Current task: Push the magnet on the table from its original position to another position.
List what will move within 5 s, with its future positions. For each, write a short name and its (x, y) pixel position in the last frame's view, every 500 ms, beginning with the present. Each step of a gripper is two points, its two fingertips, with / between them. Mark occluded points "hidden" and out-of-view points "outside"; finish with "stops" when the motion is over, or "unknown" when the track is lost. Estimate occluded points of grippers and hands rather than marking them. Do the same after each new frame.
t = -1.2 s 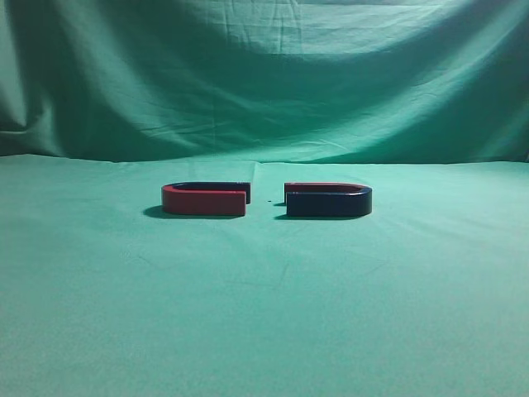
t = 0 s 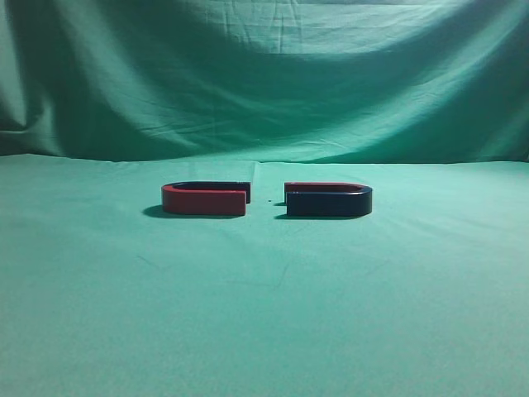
red and dark blue horseshoe magnet: (328, 199) (328, 199) (328, 199) (328, 199) (328, 199) (322, 199) (294, 199) stops
robot's right gripper: outside outside outside (466, 85)/(466, 85) (407, 182)/(407, 182) (378, 204)/(378, 204) (349, 197)/(349, 197) (344, 142)/(344, 142) outside outside outside

